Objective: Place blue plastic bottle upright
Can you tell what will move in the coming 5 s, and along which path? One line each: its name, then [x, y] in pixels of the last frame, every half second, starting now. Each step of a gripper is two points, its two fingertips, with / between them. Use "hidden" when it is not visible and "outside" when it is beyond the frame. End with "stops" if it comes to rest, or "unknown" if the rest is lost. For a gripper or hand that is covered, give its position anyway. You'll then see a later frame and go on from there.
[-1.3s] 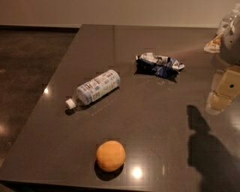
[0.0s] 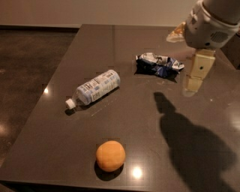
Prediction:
blue plastic bottle: [96, 88] [96, 88] [96, 88] [96, 88] [96, 88] [96, 88] [96, 88] [96, 88] [96, 85] [94, 79] [88, 71]
robot gripper: [188, 95]/[167, 40] [167, 94]/[141, 43] [150, 95]/[119, 48] [133, 96]/[100, 54] [119, 100]/[86, 61] [110, 105]/[77, 69] [107, 108]/[75, 75] [100, 104]/[81, 83] [97, 98]/[84, 82] [93, 91]/[82, 74] [86, 81]/[76, 65]

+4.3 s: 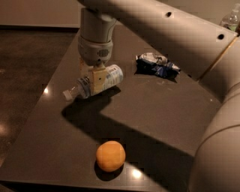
blue plastic bottle: [96, 82] [90, 74] [85, 70] [81, 69] [82, 70] [84, 71] [84, 68] stops
robot gripper: [96, 94]/[84, 78] [88, 84]/[78, 68] [82, 79]/[75, 63] [76, 77]/[73, 61] [74, 77]/[74, 62] [74, 75]/[76, 62] [74, 70]/[76, 58] [74, 70]/[77, 58] [75, 70]/[78, 58] stops

